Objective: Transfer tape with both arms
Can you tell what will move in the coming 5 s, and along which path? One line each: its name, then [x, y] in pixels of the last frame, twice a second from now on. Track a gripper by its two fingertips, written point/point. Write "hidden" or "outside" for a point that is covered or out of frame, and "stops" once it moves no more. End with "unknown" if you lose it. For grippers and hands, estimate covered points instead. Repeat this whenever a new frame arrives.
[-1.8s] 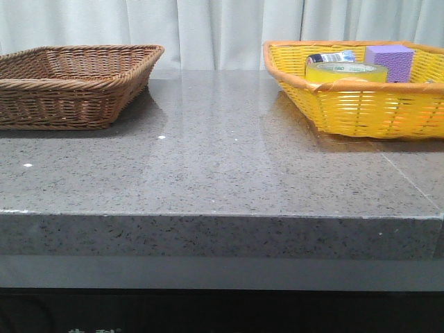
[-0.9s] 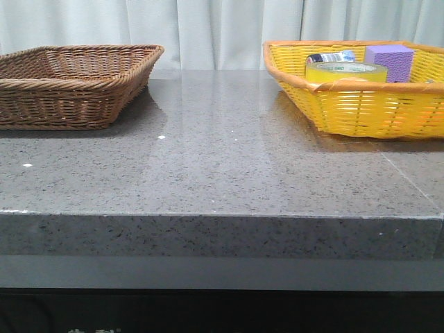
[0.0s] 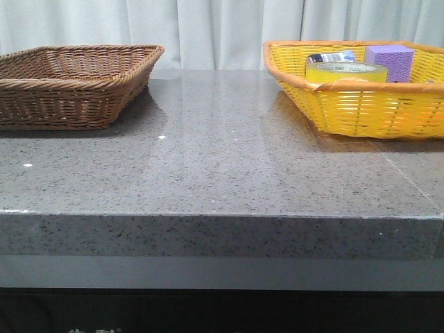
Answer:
yellow tape roll: [347, 83] [347, 83] [347, 83] [347, 83] [347, 83] [347, 83] [347, 83] [347, 83] [347, 62] [349, 5] hidden
robot's right gripper: outside outside outside outside outside outside [371, 36]/[408, 40] [359, 76]/[385, 78] [360, 81]/[376, 82] outside outside

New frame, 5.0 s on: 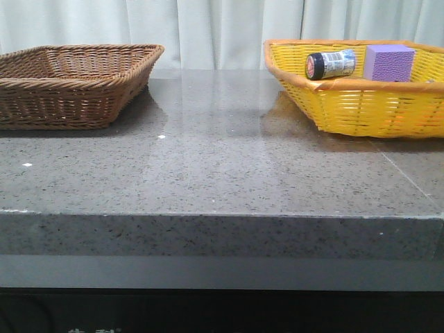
robot's left gripper: outside outside outside outside outside outside outside outside outside outside [103, 0]/[118, 16]
robot's right gripper: outside [206, 56]/[217, 52] [204, 117]/[214, 111] [193, 105]/[213, 95] outside outside outside outside stops

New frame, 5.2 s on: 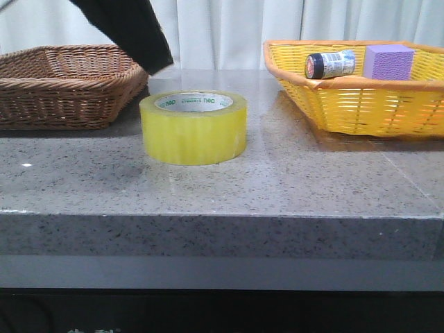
yellow tape roll: [194, 128] [194, 128] [194, 128] [194, 104] [187, 47] [120, 15] [51, 41] [55, 74] [60, 76] [64, 78] [64, 78]
robot's left gripper: [134, 39]/[142, 53] [182, 103]/[184, 123] [194, 132]/[198, 152] [196, 139]/[198, 148] [217, 42]/[222, 48] [132, 17]/[142, 22] [71, 49]/[84, 51] [78, 74]/[97, 77] [66, 46]/[96, 50] outside outside

